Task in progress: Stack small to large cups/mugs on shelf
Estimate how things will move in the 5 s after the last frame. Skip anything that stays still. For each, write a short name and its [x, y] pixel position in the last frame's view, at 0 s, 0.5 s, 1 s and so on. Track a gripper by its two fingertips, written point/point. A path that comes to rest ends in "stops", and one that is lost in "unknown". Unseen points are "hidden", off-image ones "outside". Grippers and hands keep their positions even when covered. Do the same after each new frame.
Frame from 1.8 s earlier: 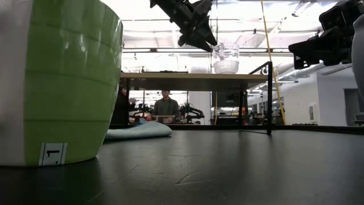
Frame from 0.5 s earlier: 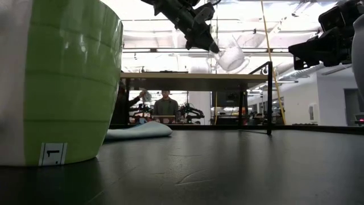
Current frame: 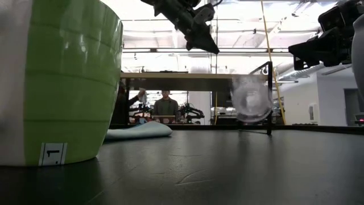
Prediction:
clear glass mug: [251, 100] [249, 112] [279, 112] stops
left gripper: [217, 54]/[219, 52] [216, 58]/[218, 55] [216, 58]/[218, 55] [218, 56]/[221, 53] [221, 53]/[223, 47] [229, 48]/[231, 38] [242, 46]/[244, 34] [256, 44]/[257, 30] [262, 63]/[264, 50] [269, 72]/[272, 58] [270, 81]/[273, 67]
right gripper: [289, 48]/[295, 69] [288, 51]/[295, 71] [288, 55]/[295, 73] [288, 55]/[295, 73] [288, 56]/[295, 74] [287, 58]/[295, 75] stops

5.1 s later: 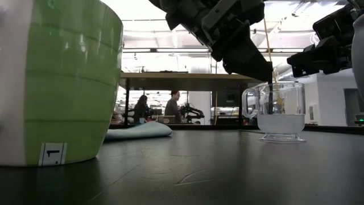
clear glass mug: [279, 112] [276, 112] [274, 112] [268, 113] [267, 113] [265, 95] [255, 71] [241, 58] [226, 43] [206, 26] [186, 10]
left gripper: [270, 83]/[273, 69] [270, 88]/[274, 76] [271, 93]/[275, 83] [270, 92]/[275, 87] [271, 92]/[275, 88] [270, 74]/[274, 69] [259, 52]/[263, 48] [243, 39]/[247, 35] [229, 22]/[232, 18] [207, 13]/[210, 11] [185, 5]/[188, 4]

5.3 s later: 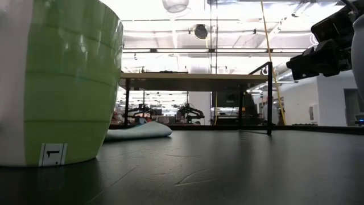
clear glass mug: [174, 0] [162, 3] [150, 6] [138, 16] [131, 21] [130, 21] [134, 14] [140, 20] [147, 26] [157, 41] [152, 50]
left gripper: [172, 0]/[175, 0] [158, 0]/[161, 0] [144, 0]/[147, 0] [130, 0]/[132, 0] [123, 4]/[125, 2] [123, 6]/[125, 3] [126, 1]/[128, 1] [135, 7]/[137, 5] [145, 12]/[147, 8] [159, 26]/[161, 23] [155, 38]/[158, 34]

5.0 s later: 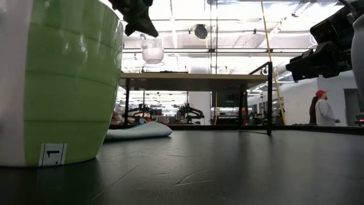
clear glass mug: [152, 50] [148, 53] [146, 54] [145, 55] [145, 55] [147, 57] [148, 58] stops
left gripper: [155, 38]/[158, 34] [153, 41]/[155, 38] [151, 42]/[153, 39] [150, 42]/[152, 40] [150, 44]/[153, 41] [153, 46]/[156, 43] [155, 47]/[158, 44] [157, 49]/[160, 46] stops

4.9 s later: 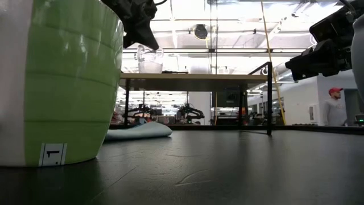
clear glass mug: [150, 60] [149, 60] [148, 60] [142, 60] [142, 60] [143, 60] [142, 60] [140, 61] [144, 59] [147, 59] [149, 60]
left gripper: [156, 50]/[159, 47] [156, 51]/[159, 48] [155, 54]/[159, 51] [150, 60]/[155, 55] [152, 54]/[157, 49] [153, 48]/[157, 43] [150, 49]/[154, 45] [147, 50]/[150, 48] [152, 48]/[155, 45] [155, 49]/[158, 46] [158, 50]/[162, 48]

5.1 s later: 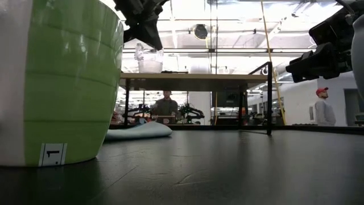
left gripper: [159, 51]/[163, 48] [159, 40]/[164, 36] [150, 29]/[155, 25] [137, 11]/[140, 8] outside outside outside outside outside outside outside
right gripper: [286, 68]/[295, 82] [286, 68]/[295, 82] [286, 68]/[295, 82] [286, 68]/[295, 82] [286, 68]/[295, 83] [286, 64]/[294, 80] [287, 58]/[293, 77] stops

